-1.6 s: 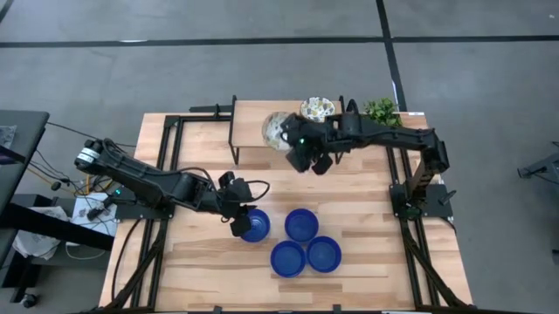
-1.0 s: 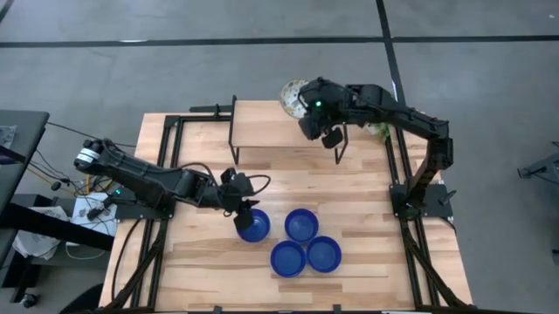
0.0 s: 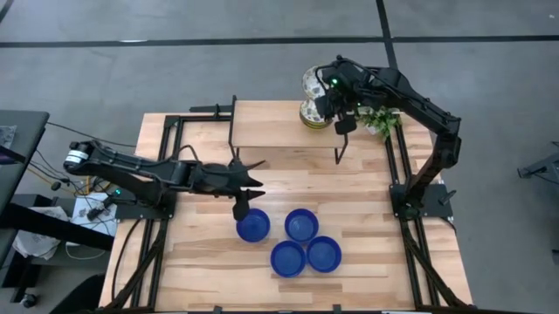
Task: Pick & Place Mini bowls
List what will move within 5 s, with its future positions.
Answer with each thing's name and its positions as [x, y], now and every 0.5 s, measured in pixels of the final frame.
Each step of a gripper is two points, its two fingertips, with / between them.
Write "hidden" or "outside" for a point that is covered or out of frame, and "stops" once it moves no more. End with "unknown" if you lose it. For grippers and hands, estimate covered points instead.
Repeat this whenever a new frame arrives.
floral patterned mini bowl: [320, 83] [320, 95] [319, 104] [318, 107] [318, 107] [318, 108] [319, 109] stops
robot's right gripper: [323, 103]/[323, 103] [322, 112]/[322, 112] [321, 117]/[321, 117] [321, 120]/[321, 120] [321, 120]/[321, 119] [321, 121]/[321, 119] [321, 123]/[320, 119] [321, 123]/[320, 119] [320, 123]/[319, 119] [322, 119]/[321, 114] [323, 122]/[320, 113]

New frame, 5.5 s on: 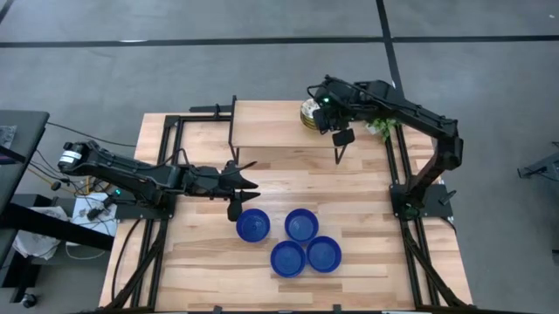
robot's right gripper: [326, 119]/[324, 110] [329, 110]/[328, 104] [328, 115]/[327, 109] [327, 117]/[326, 111] [327, 118]/[326, 111] [327, 113]/[326, 106] [329, 121]/[328, 115] [339, 142]/[338, 135] [342, 167]/[339, 160] [342, 183]/[338, 177] [338, 188]/[335, 182]

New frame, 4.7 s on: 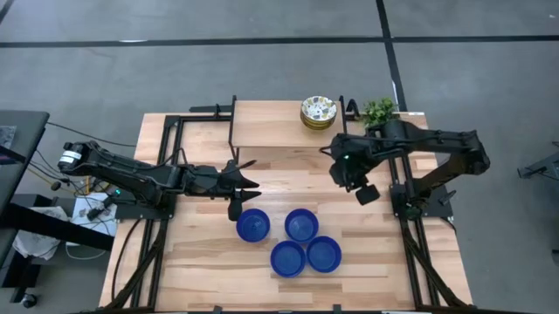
robot's right gripper: [340, 187]/[336, 180] [336, 187]/[333, 181] [332, 192]/[329, 186] [334, 203]/[330, 198] [330, 221]/[325, 216] [329, 226]/[323, 223] [319, 228]/[314, 225] stops

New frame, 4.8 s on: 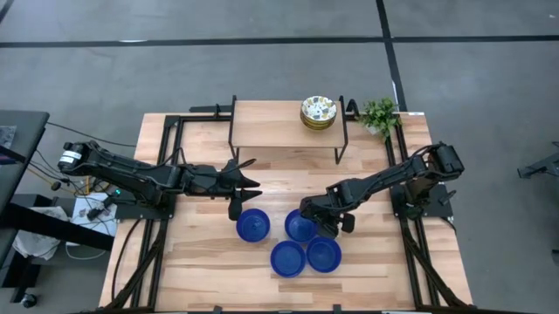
blue mini bowl: [301, 225] [300, 219] [297, 212] [291, 204] [284, 196] [276, 174] [269, 151] [266, 128] [268, 120] [260, 121] [262, 122]
robot's left gripper: [262, 186]/[263, 192] [262, 185]/[263, 192] [262, 185]/[263, 192] [262, 180]/[263, 186] [251, 172]/[253, 178] [241, 170]/[242, 177] [242, 180]/[242, 187] [238, 180]/[237, 187] stops
robot's right gripper: [319, 226]/[314, 224] [316, 227]/[311, 225] [312, 221]/[311, 221] [304, 215]/[304, 215] [297, 211]/[297, 211] [287, 199]/[287, 199] [275, 166]/[275, 166] [271, 147]/[271, 147] [273, 138]/[273, 138] stops

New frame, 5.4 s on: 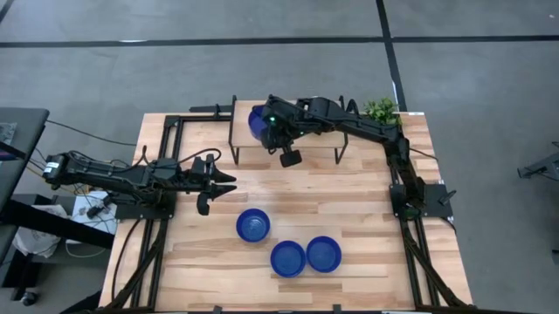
blue mini bowl: [265, 123] [259, 135] [257, 157] [270, 171] [273, 176] [280, 182] [278, 187] [278, 192] [277, 198] [275, 202] [270, 199]
robot's left gripper: [238, 180]/[237, 187] [237, 178]/[236, 185] [237, 177]/[236, 184] [237, 170]/[237, 178] [252, 174]/[252, 182] [261, 178]/[261, 186] [264, 185]/[263, 192] [265, 192]/[264, 200] [266, 197]/[264, 205] [265, 204]/[263, 212] [265, 207]/[264, 214]
robot's right gripper: [270, 141]/[270, 141] [265, 153]/[265, 153] [263, 175]/[263, 175] [276, 186]/[276, 186] [280, 193]/[280, 193] [289, 197]/[289, 197] [290, 203]/[290, 203] [290, 209]/[290, 209] [287, 215]/[287, 215] [285, 218]/[285, 218] [280, 217]/[280, 217]

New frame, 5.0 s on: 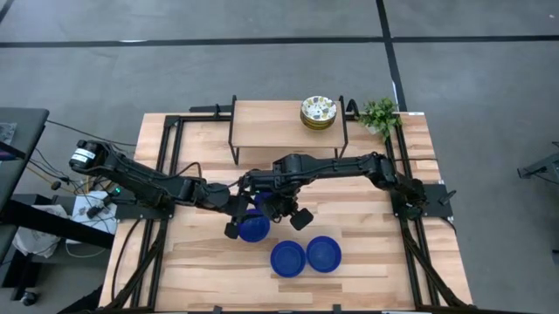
blue mini bowl: [270, 199] [266, 198] [262, 195] [260, 188] [260, 186] [260, 185] [262, 182] [261, 181] [264, 168] [267, 154] [270, 140]
robot's left gripper: [265, 207]/[264, 214] [263, 213]/[263, 214] [264, 209]/[264, 209] [263, 203]/[263, 203] [262, 202]/[262, 202] [262, 201]/[262, 201] [265, 198]/[265, 198] [264, 198]/[264, 198] [264, 195]/[264, 195] [267, 182]/[267, 182] [276, 157]/[276, 157]
robot's right gripper: [280, 217]/[280, 217] [279, 218]/[279, 218] [274, 215]/[272, 211] [274, 212]/[270, 201] [284, 195]/[283, 185] [288, 200]/[285, 191] [282, 201]/[280, 192] [294, 174]/[293, 164] [297, 172]/[295, 162] [312, 175]/[310, 166] [335, 171]/[334, 162]

